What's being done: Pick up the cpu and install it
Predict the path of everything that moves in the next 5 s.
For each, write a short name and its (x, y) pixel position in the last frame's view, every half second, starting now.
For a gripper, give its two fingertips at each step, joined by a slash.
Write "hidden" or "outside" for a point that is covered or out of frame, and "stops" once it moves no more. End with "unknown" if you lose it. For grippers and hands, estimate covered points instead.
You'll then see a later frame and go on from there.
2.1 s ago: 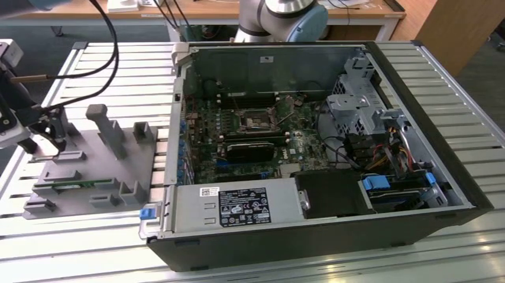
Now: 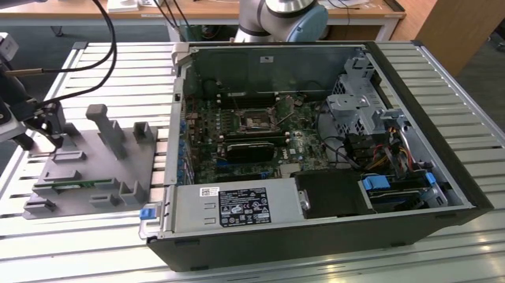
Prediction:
square silver CPU chip: (43, 145) (42, 145) (41, 144) (40, 143) (40, 142) (39, 142) (38, 141) (37, 140) stops

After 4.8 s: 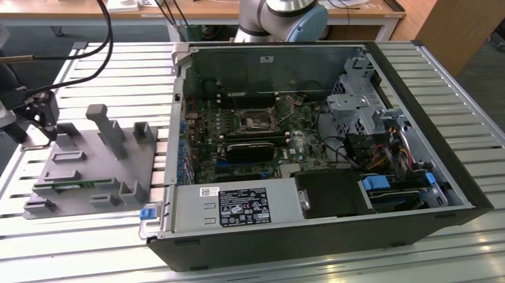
square silver CPU chip: (36, 138) (35, 137) (34, 136) (33, 135) (32, 134) (31, 133) (30, 133) (30, 132) (28, 130) (27, 128) (25, 127)
gripper: (60, 157)/(33, 159) (59, 156)/(33, 159) (58, 155)/(32, 158) (57, 154)/(31, 157) (57, 153)/(30, 156) (56, 153)/(29, 155) (55, 152)/(28, 154) (54, 150)/(27, 153) (53, 149)/(26, 152) stops

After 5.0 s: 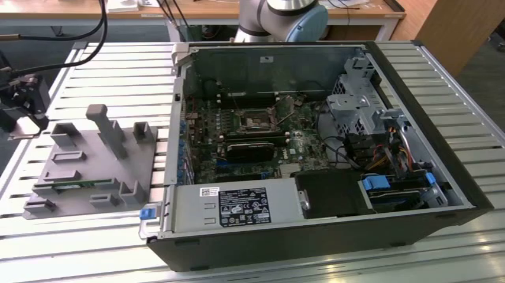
square silver CPU chip: (25, 127) (23, 125) (22, 123) (20, 121) (18, 119) (16, 117) (14, 114) (12, 111) (9, 107) (7, 104) (5, 101)
gripper: (51, 147)/(23, 150) (50, 145)/(22, 148) (48, 143)/(21, 146) (47, 142)/(19, 144) (46, 139)/(18, 142) (44, 137)/(16, 140) (42, 135)/(14, 138) (40, 133)/(11, 135) (38, 130)/(9, 133) (36, 127)/(6, 130) (33, 124)/(3, 127)

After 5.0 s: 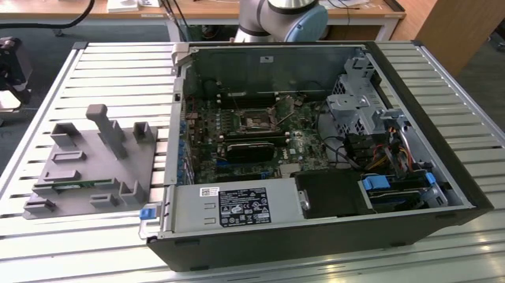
square silver CPU chip: (5, 101) (3, 97) (2, 94) (1, 90) (0, 87) (0, 85) (0, 83) (0, 81) (0, 79) (1, 77) (1, 74)
gripper: (33, 124)/(3, 127) (30, 120)/outside (26, 115)/outside (24, 113)/outside (23, 111)/outside (22, 109)/outside (23, 108)/outside (25, 107)/outside (21, 103)/outside (23, 100)/outside (28, 100)/outside

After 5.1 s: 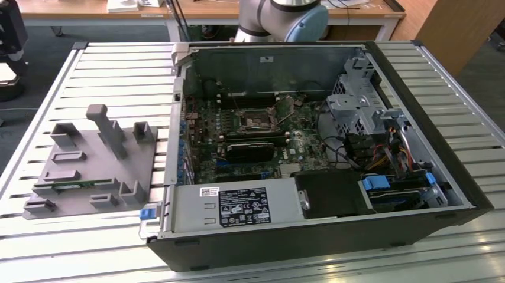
square silver CPU chip: (2, 74) (7, 73) (12, 73) (17, 73) (21, 73) (25, 73) (29, 73) (34, 73) (39, 73) (43, 72) (48, 72)
gripper: (30, 100)/outside (35, 99)/(2, 102) (40, 99)/(7, 101) (44, 98)/(12, 101) (48, 98)/(15, 101) (52, 98)/(20, 100) (57, 98)/(25, 100) (62, 97)/(30, 100) (66, 97)/(34, 99) (70, 97)/(38, 99) (73, 96)/(41, 99)

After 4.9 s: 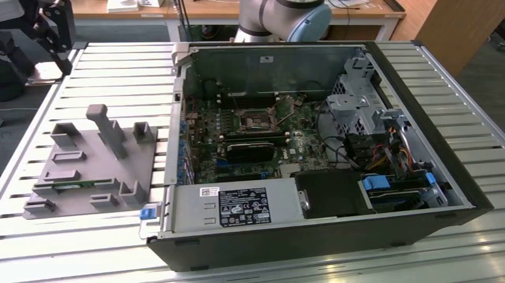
square silver CPU chip: (47, 72) (52, 72) (60, 71) (69, 71) (82, 70) (92, 70) (101, 70) (109, 70) (116, 69) (124, 69) (132, 68)
gripper: (72, 96)/(40, 99) (77, 96)/(45, 98) (84, 95)/(53, 97) (95, 94)/(63, 96) (106, 93)/(75, 95) (116, 92)/(85, 94) (123, 92)/(93, 94) (130, 91)/(100, 93) (138, 90)/(108, 93) (145, 89)/(115, 92) (152, 89)/(123, 91)

